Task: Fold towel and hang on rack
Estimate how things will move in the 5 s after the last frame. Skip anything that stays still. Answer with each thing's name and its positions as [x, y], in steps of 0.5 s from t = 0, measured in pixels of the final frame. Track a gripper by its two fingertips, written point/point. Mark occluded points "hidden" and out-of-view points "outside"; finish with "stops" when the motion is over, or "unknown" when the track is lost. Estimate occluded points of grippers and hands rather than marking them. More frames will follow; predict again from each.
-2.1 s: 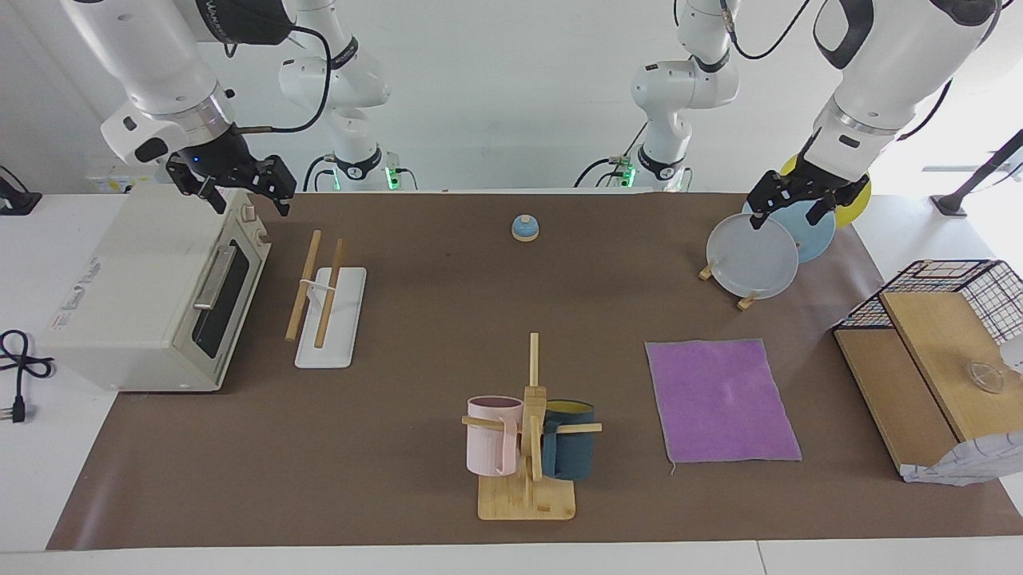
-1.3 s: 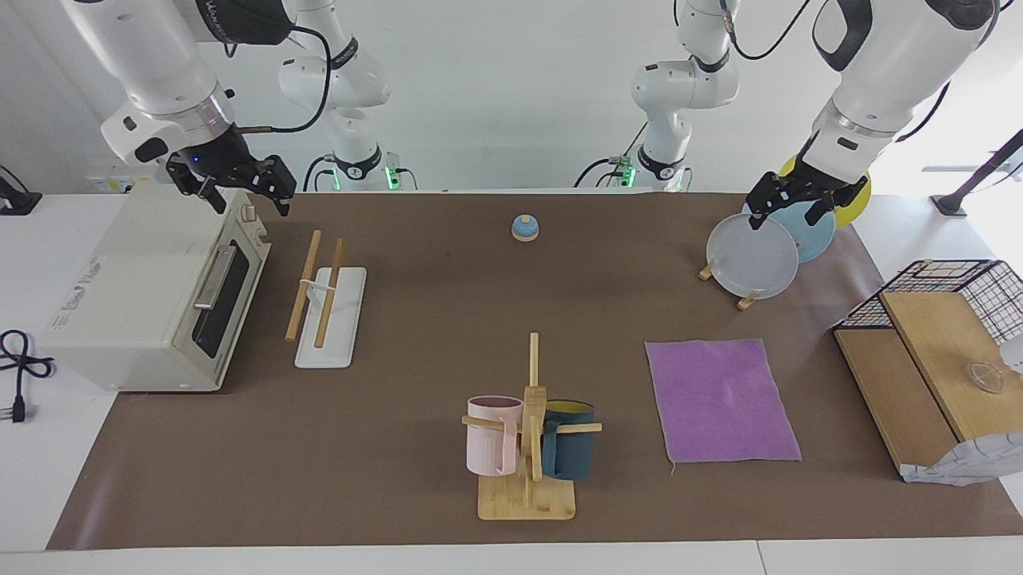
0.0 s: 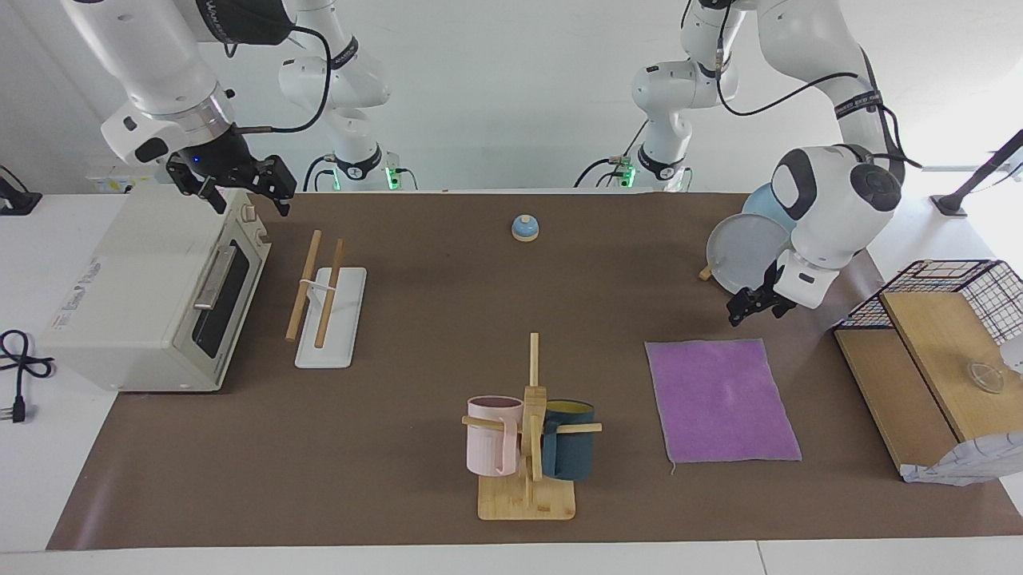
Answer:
purple and gray towel: [721, 399] [721, 399] [721, 399] [721, 399] [721, 399] [720, 399] [711, 397] [681, 389] [674, 390] stops
robot's left gripper: [733, 334]/[770, 325] [740, 349]/[771, 338] [747, 351]/[766, 342] [749, 349]/[761, 344] [754, 347]/[755, 347] [759, 347]/[760, 347] [721, 335]/[722, 335] [650, 327]/[651, 327] [642, 334]/[643, 334] [629, 347]/[645, 349] [653, 349]/[697, 348]

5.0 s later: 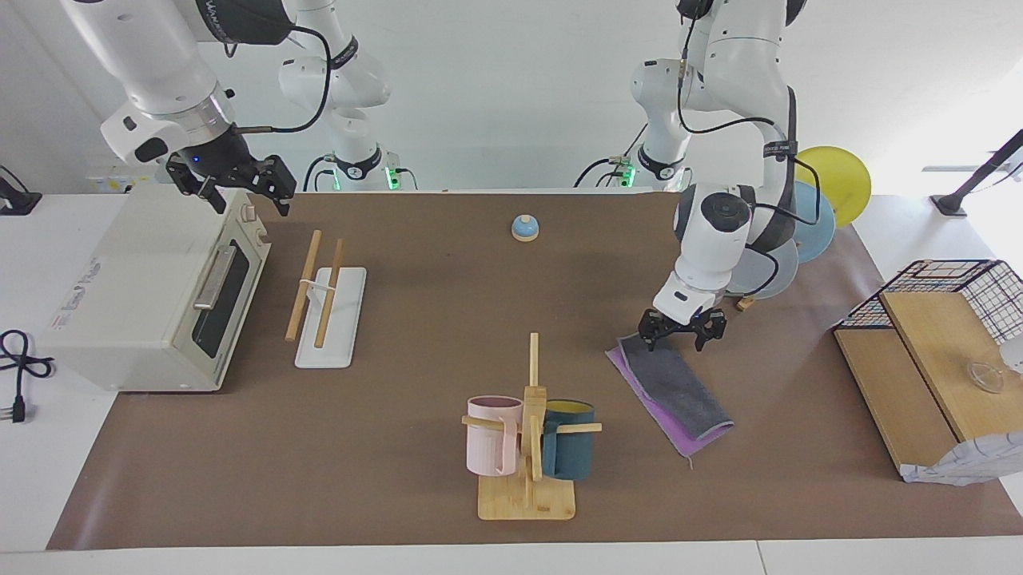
purple and gray towel: [671, 393] [671, 393] [671, 393] [673, 391] [675, 387] [676, 365] [638, 323] [600, 285] [583, 273] [562, 273] [558, 273]
robot's left gripper: [653, 349]/[697, 348] [651, 348]/[690, 346] [651, 356]/[685, 353] [662, 359]/[665, 359] [663, 357]/[665, 357] [670, 337]/[671, 337] [638, 307]/[638, 306] [609, 272]/[608, 271] [582, 262]/[581, 260] [570, 260]/[569, 259] [570, 261]/[570, 259]
robot's right gripper: [224, 209]/[283, 212] [224, 209]/[283, 212] [222, 209]/[281, 211] [237, 211]/[294, 210] [288, 225]/[335, 222] [356, 227]/[390, 229] [432, 234]/[455, 244] [489, 241]/[498, 260] [528, 254]/[533, 275] [540, 251]/[540, 275] [560, 269]/[561, 281]

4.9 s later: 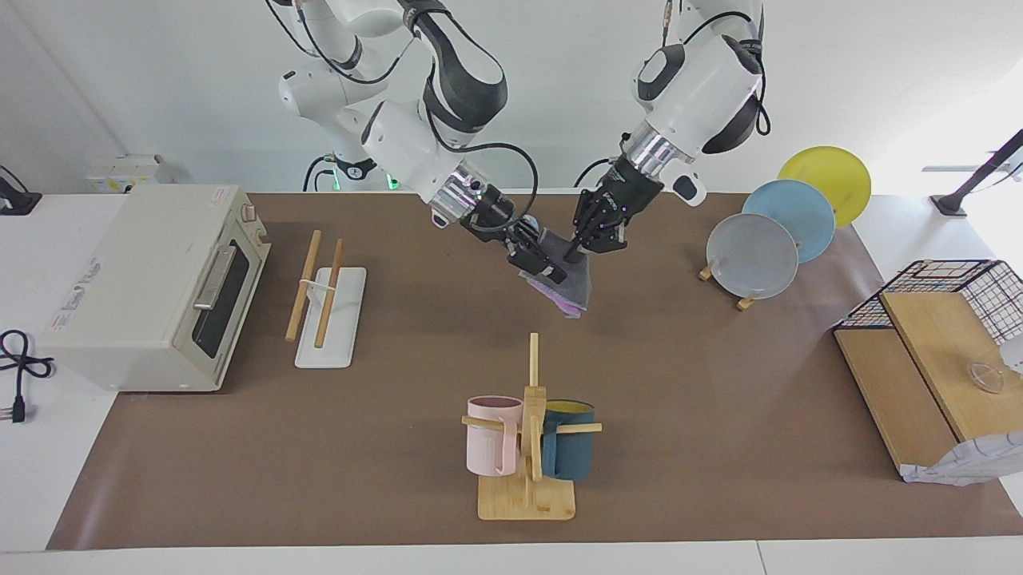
purple and gray towel: [558, 273] [558, 276] [555, 282] [503, 299] [381, 303] [353, 300] [330, 298] stops
robot's left gripper: [570, 261]/[570, 259] [571, 261]/[570, 259] [574, 268]/[563, 246] [626, 279]/[625, 250] [703, 281]/[728, 265] [744, 260]/[792, 251] [738, 248]/[789, 243] [744, 242]/[795, 236] stops
robot's right gripper: [557, 265]/[558, 280] [562, 279]/[562, 280] [562, 279]/[562, 279] [505, 281]/[506, 281] [385, 283]/[386, 283] [319, 288]/[320, 288] [289, 283]/[290, 283] [285, 279]/[286, 279] [274, 276]/[276, 276] [264, 277]/[284, 275] [236, 267]/[291, 262]

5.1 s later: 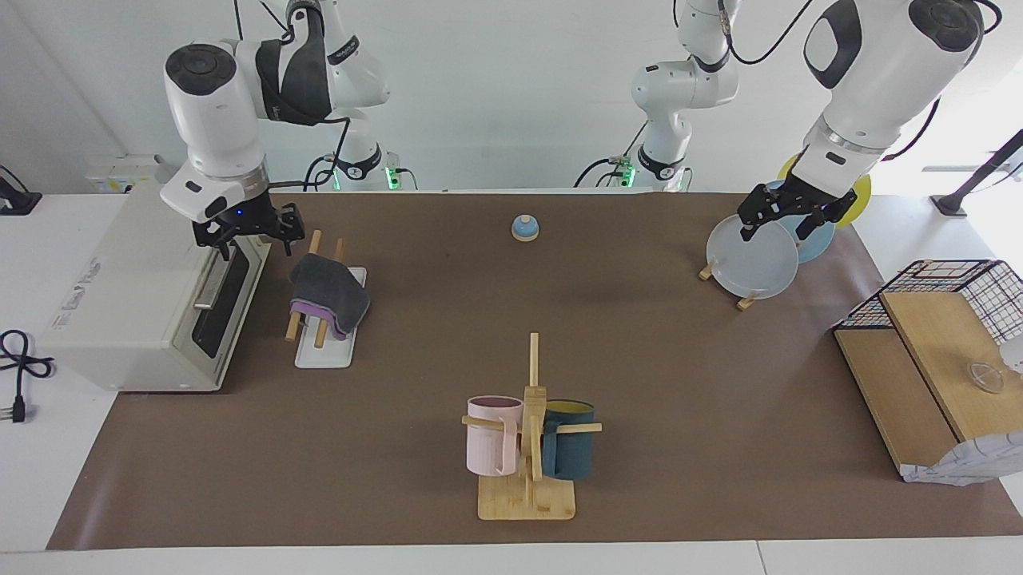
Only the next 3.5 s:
robot's right gripper: [232, 262]/[288, 258] [224, 232]/[284, 228] [226, 227]/[285, 225] [213, 235]/[274, 233] [213, 233]/[274, 231] [208, 232]/[269, 230] [213, 230]/[274, 228] [213, 226]/[274, 224]

